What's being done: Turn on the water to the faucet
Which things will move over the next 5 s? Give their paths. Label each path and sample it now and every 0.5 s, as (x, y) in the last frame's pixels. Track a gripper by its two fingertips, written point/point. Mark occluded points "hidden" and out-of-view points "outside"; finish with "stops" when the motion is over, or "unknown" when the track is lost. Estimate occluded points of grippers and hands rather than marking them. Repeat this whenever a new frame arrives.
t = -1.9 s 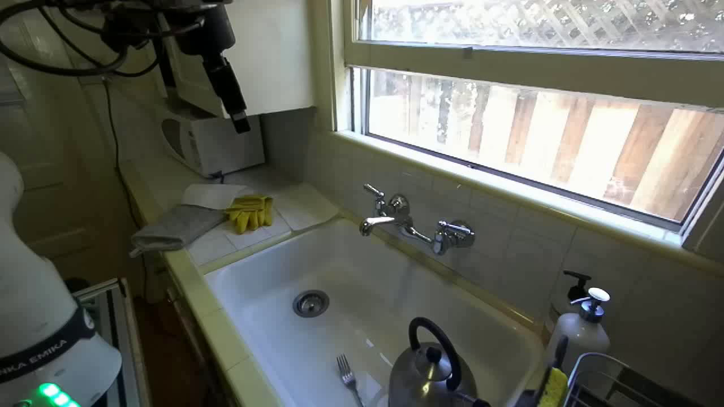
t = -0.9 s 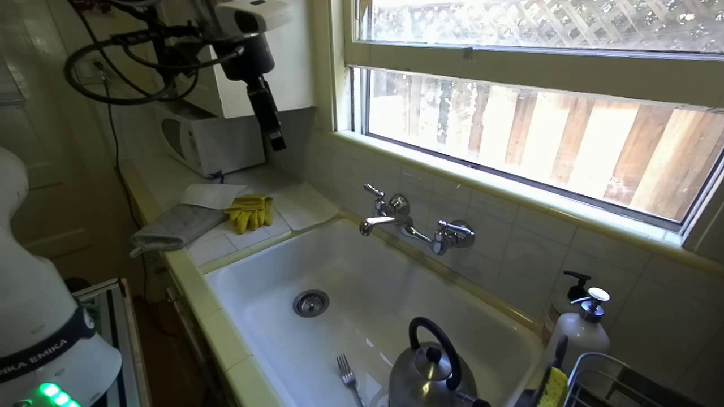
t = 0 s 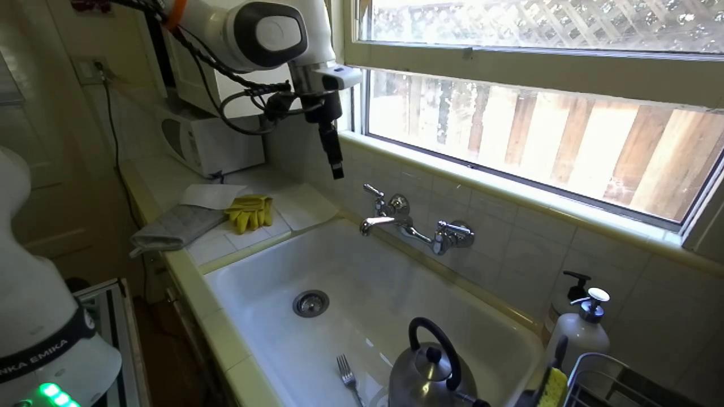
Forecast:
gripper: (340, 178)/(334, 164) (349, 188)/(352, 172) (356, 194)/(363, 177) (362, 198)/(369, 180) (364, 203)/(371, 185) (365, 204)/(367, 187) (365, 200)/(368, 181) (364, 204)/(368, 186) stops

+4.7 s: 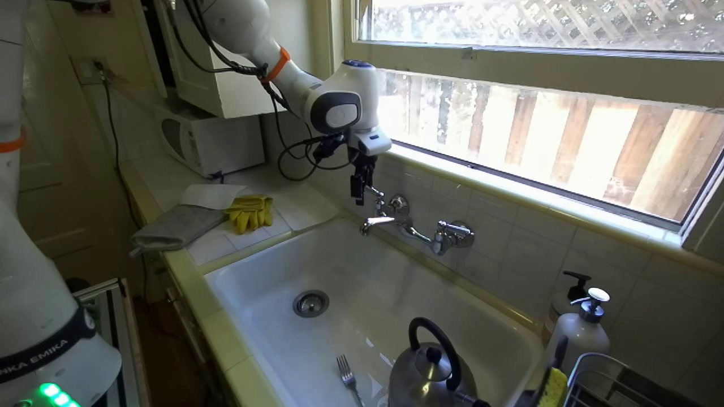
gripper: (361, 205)/(368, 186) (362, 205)/(366, 188) (363, 204)/(364, 189) (361, 210)/(360, 196) (361, 218)/(360, 203) (361, 217)/(359, 202) (356, 204)/(354, 189) (365, 188)/(359, 172) (395, 195)/(376, 179) (406, 204)/(381, 189) (414, 204)/(387, 190)

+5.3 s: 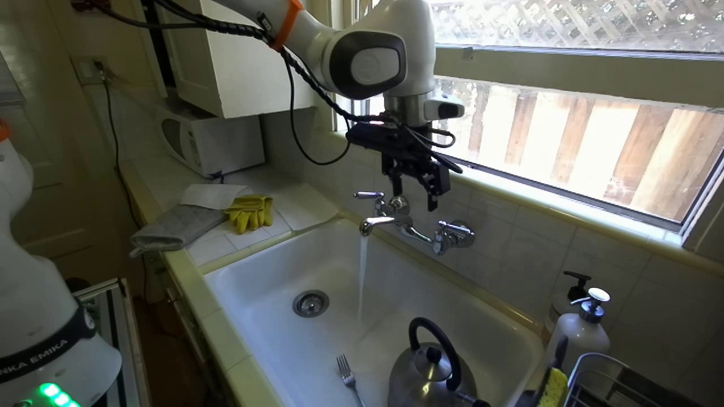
gripper: (431, 209)/(399, 197) (461, 210)/(421, 203) (465, 213)/(425, 208) (466, 222)/(426, 219) (463, 228)/(424, 226) (462, 229)/(424, 227) (459, 236)/(420, 230) (457, 239)/(420, 228) (456, 239)/(420, 227) (457, 238)/(421, 226) (465, 220)/(428, 208)

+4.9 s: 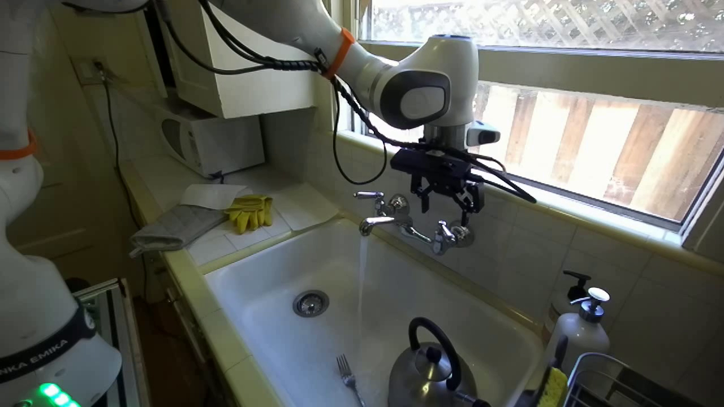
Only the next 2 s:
gripper: (463, 225)/(426, 214) (458, 203)/(422, 192) (420, 188)/(389, 177) (389, 181)/(361, 170) (378, 180)/(351, 168)

